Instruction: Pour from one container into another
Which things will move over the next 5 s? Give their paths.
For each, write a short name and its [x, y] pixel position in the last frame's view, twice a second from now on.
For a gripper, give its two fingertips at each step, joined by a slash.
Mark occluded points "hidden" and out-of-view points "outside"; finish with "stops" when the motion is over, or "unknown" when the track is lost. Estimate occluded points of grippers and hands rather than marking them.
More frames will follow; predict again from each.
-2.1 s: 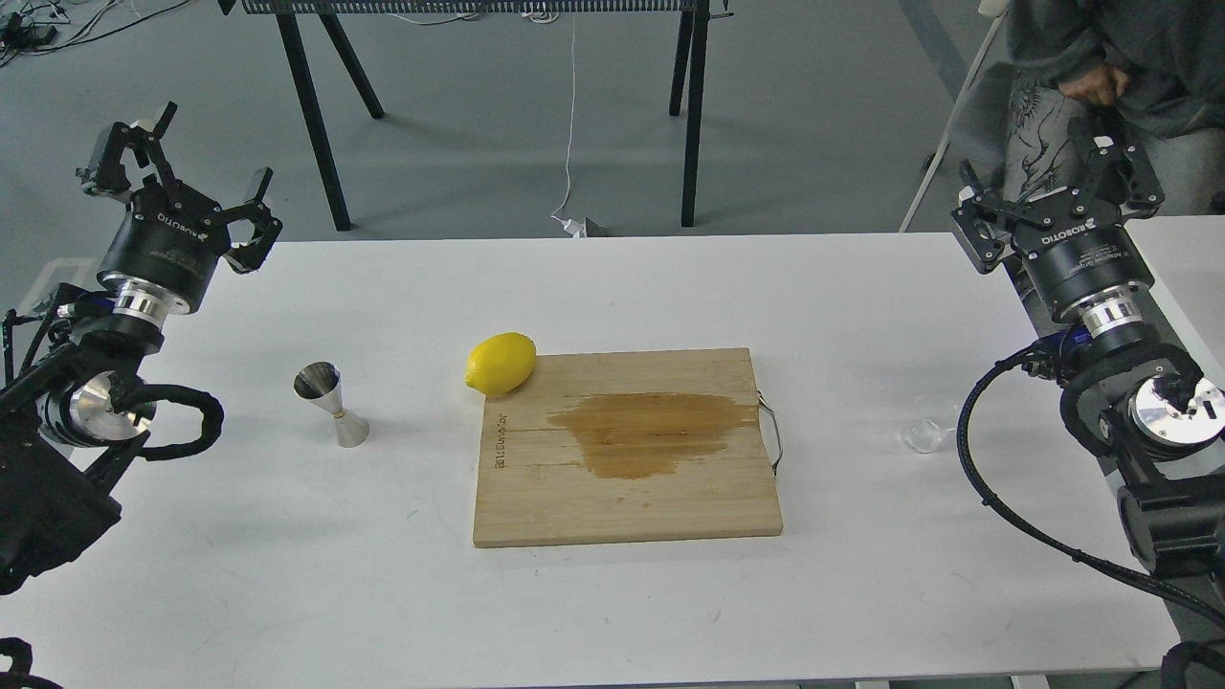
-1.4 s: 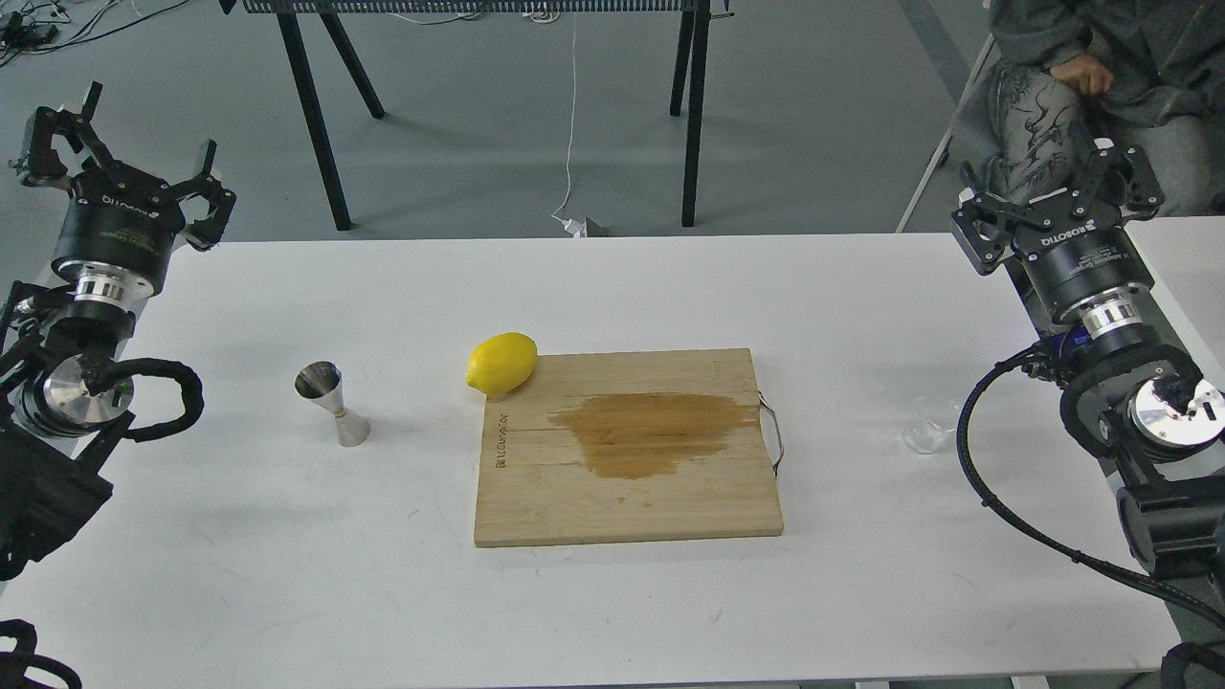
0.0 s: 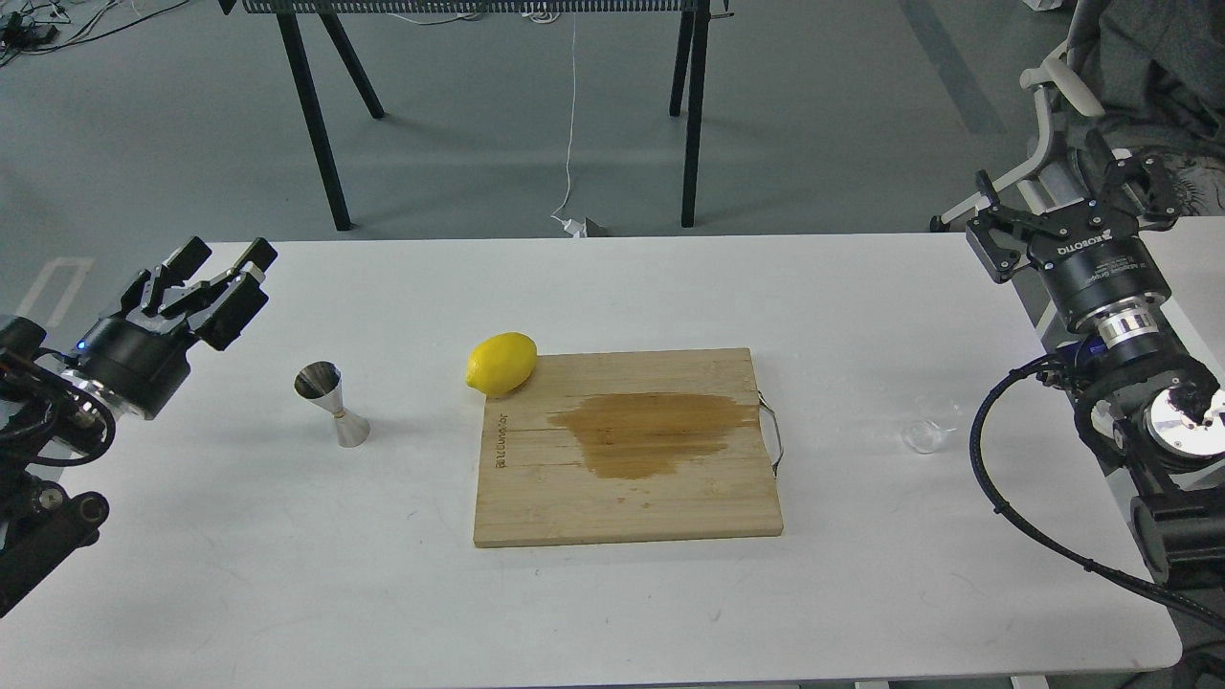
steel jigger: [331, 404] [331, 404] [331, 404] [331, 404] [331, 404] [331, 404] [331, 404] [335, 406] [342, 406] [339, 396] [371, 302]
robot's left gripper: [268, 247]/[206, 243] [293, 358]/[229, 347] [322, 429]/[259, 419] [352, 425]/[291, 414] [362, 415]/[301, 406] [378, 403]/[318, 394] [397, 396]/[340, 387] [397, 398]/[357, 390] [381, 393]/[359, 389] [371, 388]/[359, 385] [368, 329]/[356, 327]
robot's right gripper: [1094, 131]/[990, 167] [1093, 131]/[990, 167] [1098, 128]/[994, 164] [1108, 125]/[1002, 161] [1113, 123]/[1007, 159] [1124, 121]/[1016, 157] stops

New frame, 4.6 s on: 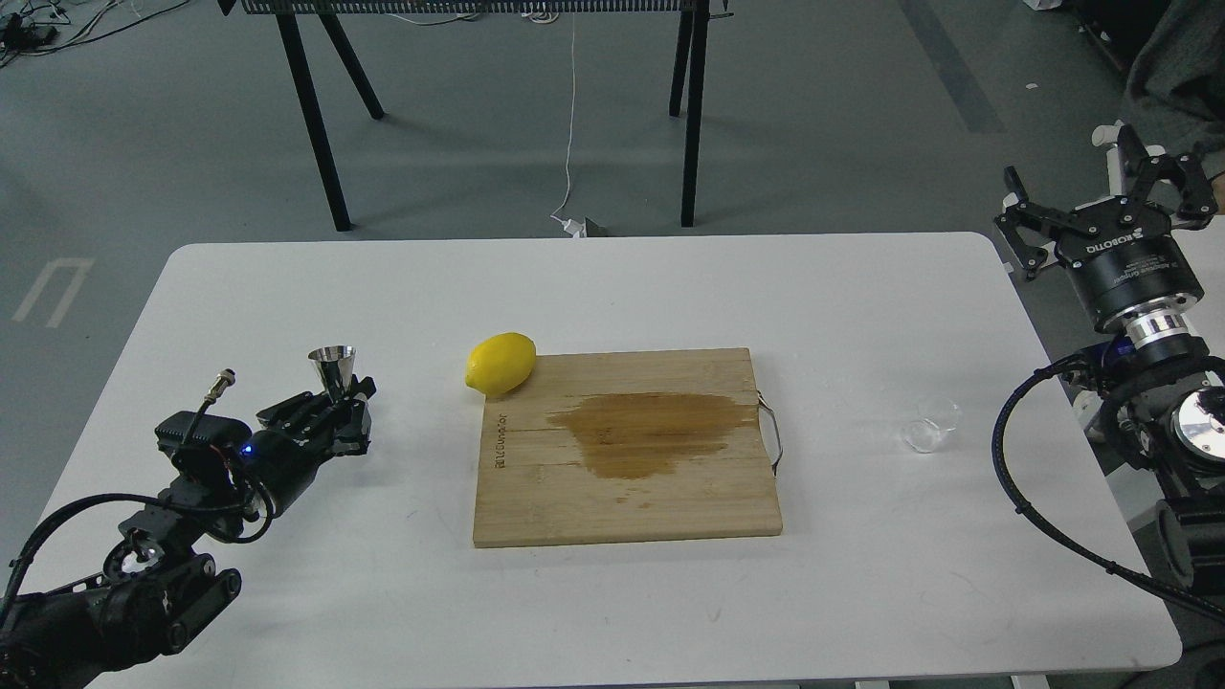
steel jigger: [343, 392] [383, 265] [500, 236] [628, 295] [601, 340] [610, 353] [623, 370] [621, 382] [618, 394] [618, 401] [617, 414]
robot's left gripper: [372, 384]/[360, 381] [377, 275]/[366, 272] [587, 206]/[577, 203] [682, 304]/[672, 299] [624, 349]/[614, 343] [654, 361]/[644, 355] [661, 372]/[649, 365] [665, 385]/[648, 374] [662, 391]/[643, 380] [663, 392]/[638, 378] [662, 405]/[628, 385]
robot's right gripper: [1127, 127]/[1019, 163] [1129, 120]/[1020, 157] [1159, 82]/[1045, 125] [1168, 67]/[1053, 113] [1170, 66]/[1055, 112] [1161, 70]/[1047, 115] [1160, 71]/[1046, 116] [1166, 71]/[1051, 116] [1170, 69]/[1054, 114] [1174, 68]/[1057, 112] [1179, 67]/[1062, 111]

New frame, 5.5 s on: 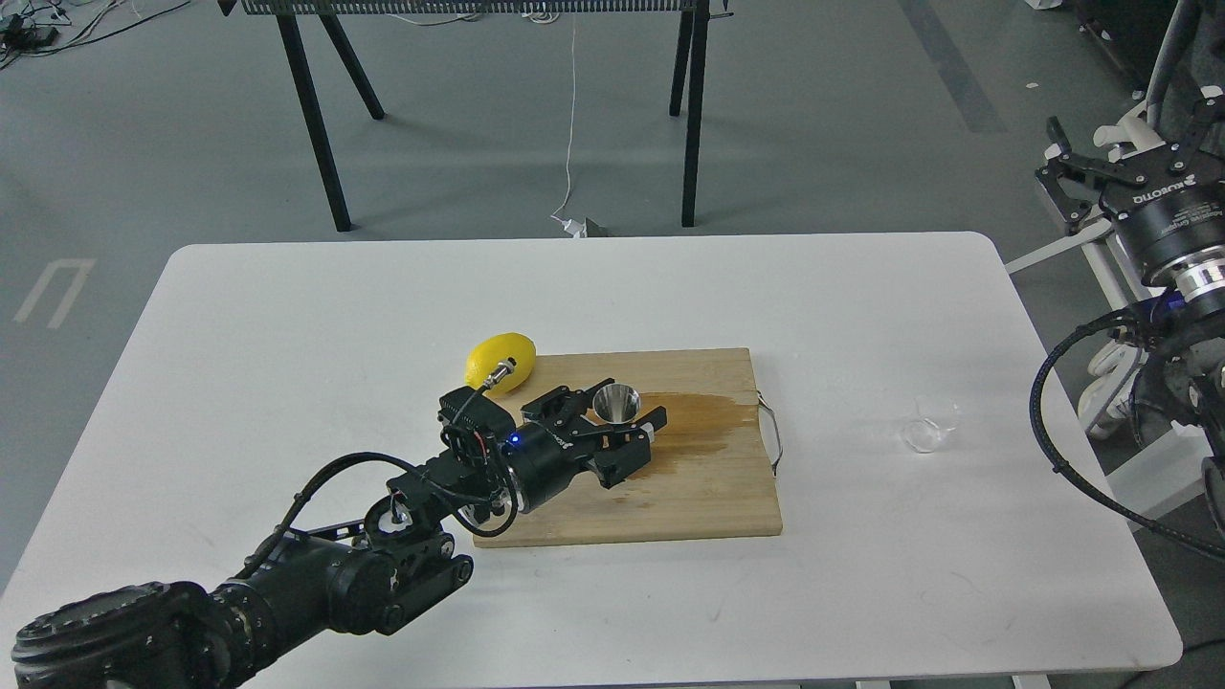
robot's left gripper: [665, 422]/[616, 393] [662, 430]/[612, 401] [660, 440]/[610, 411] [658, 444]/[608, 416] [638, 449]/[589, 421] [618, 446]/[569, 419] [589, 440]/[541, 415] [514, 399]/[471, 397] [437, 258]/[432, 304] [250, 83]/[310, 155] [225, 78]/[289, 150]
robot's right gripper: [1180, 68]/[1063, 113] [1181, 70]/[1064, 114] [1182, 70]/[1064, 114] [1181, 71]/[1064, 115] [1179, 75]/[1063, 119] [1178, 80]/[1062, 123] [1179, 82]/[1063, 125] [1174, 84]/[1058, 126] [1158, 99]/[1046, 141] [1148, 111]/[1038, 151] [1161, 109]/[1052, 133]

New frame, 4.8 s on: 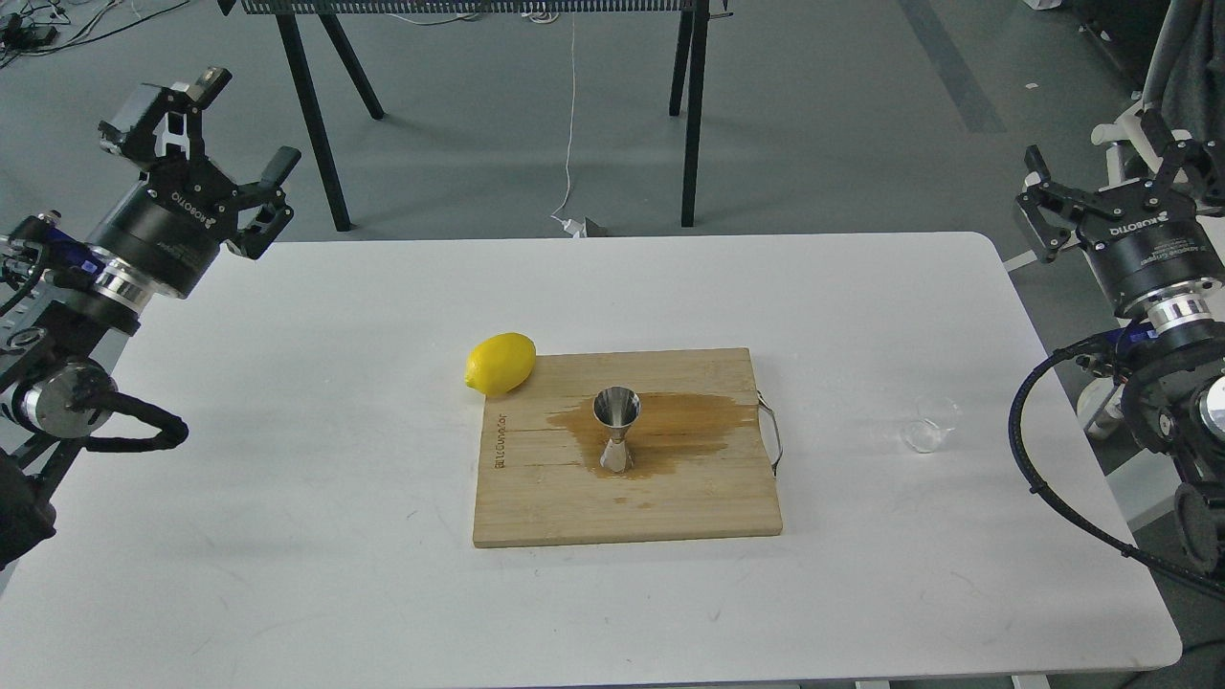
robot's left gripper: [222, 75]/[287, 148] [219, 75]/[291, 146] [222, 94]/[292, 163] [224, 105]/[293, 173] [226, 114]/[294, 181] [226, 118]/[293, 185] [224, 119]/[292, 186] [223, 121]/[291, 187] [222, 121]/[289, 188] stops
robot's right gripper: [1153, 107]/[1042, 138] [1145, 221]/[1051, 225] [1067, 353]/[985, 357] [1024, 417]/[945, 427] [989, 434]/[913, 445] [974, 429]/[901, 440] [972, 421]/[900, 432] [963, 417]/[897, 428] [952, 418]/[899, 428] stops

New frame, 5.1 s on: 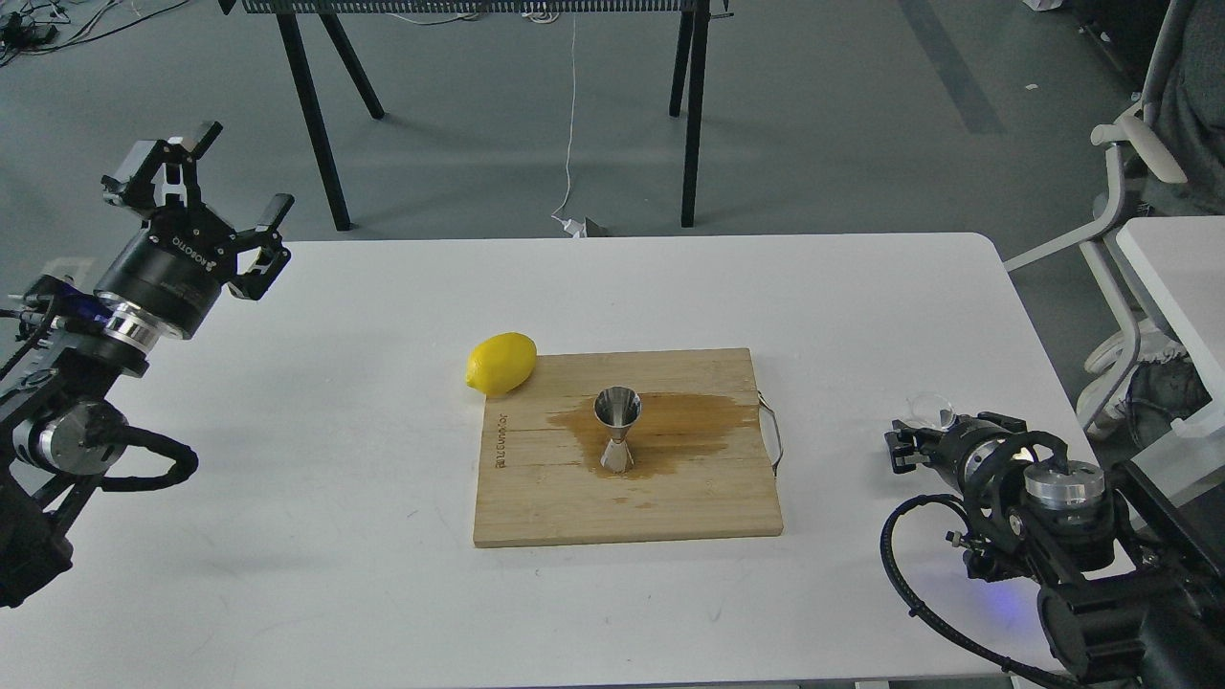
small clear glass cup: [926, 421] [925, 419] [921, 410] [889, 362] [800, 307] [688, 310] [632, 330] [635, 338] [643, 344] [639, 357] [637, 366]
robot's right gripper: [944, 412]/[902, 420] [942, 413]/[903, 420] [940, 409]/[901, 416] [915, 343]/[875, 358] [813, 278]/[776, 305] [688, 281]/[664, 322] [626, 289]/[616, 334] [644, 293]/[639, 338] [629, 299]/[634, 342] [627, 316]/[638, 353] [624, 323]/[638, 359]

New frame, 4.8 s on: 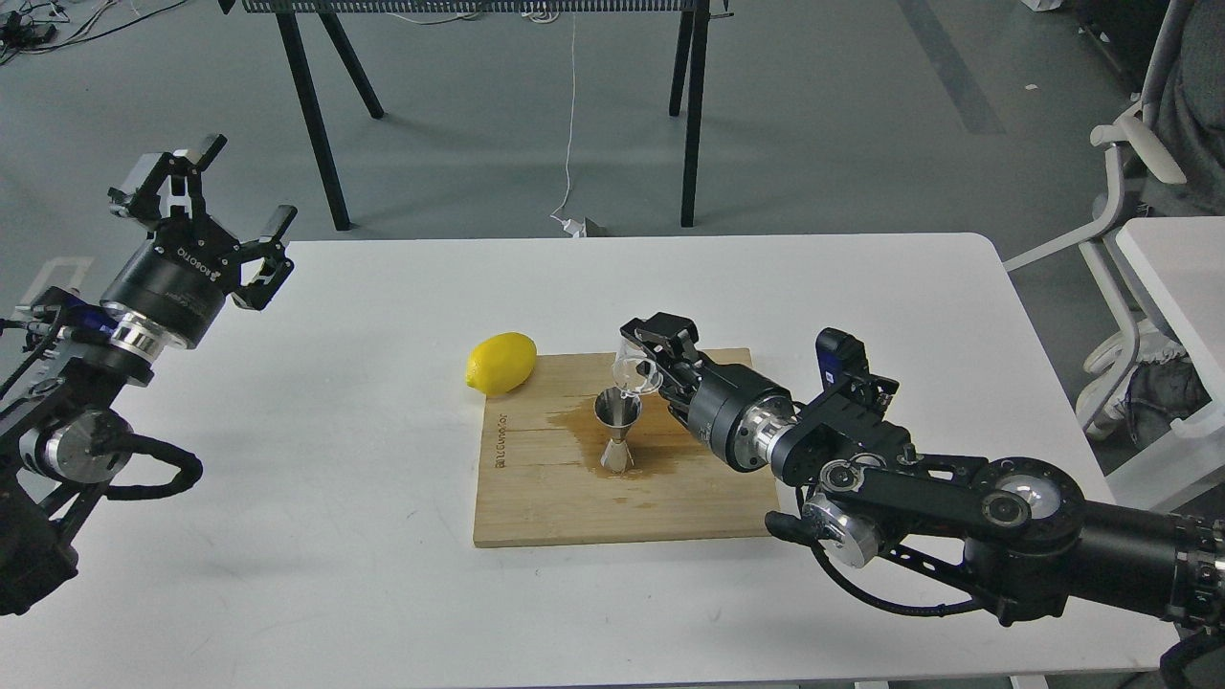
small clear glass cup: [639, 367] [633, 364] [629, 368] [608, 375] [608, 372] [630, 360] [632, 356] [637, 346] [720, 271] [893, 302] [972, 396]
robot's right gripper: [627, 325]/[641, 361] [620, 319]/[635, 354] [614, 326]/[634, 356] [589, 338]/[611, 366] [590, 339]/[613, 365] [614, 329]/[637, 355] [612, 334]/[637, 357] [614, 327]/[639, 350] [711, 217]/[704, 261] [939, 271]/[896, 298] [990, 387]/[946, 395]

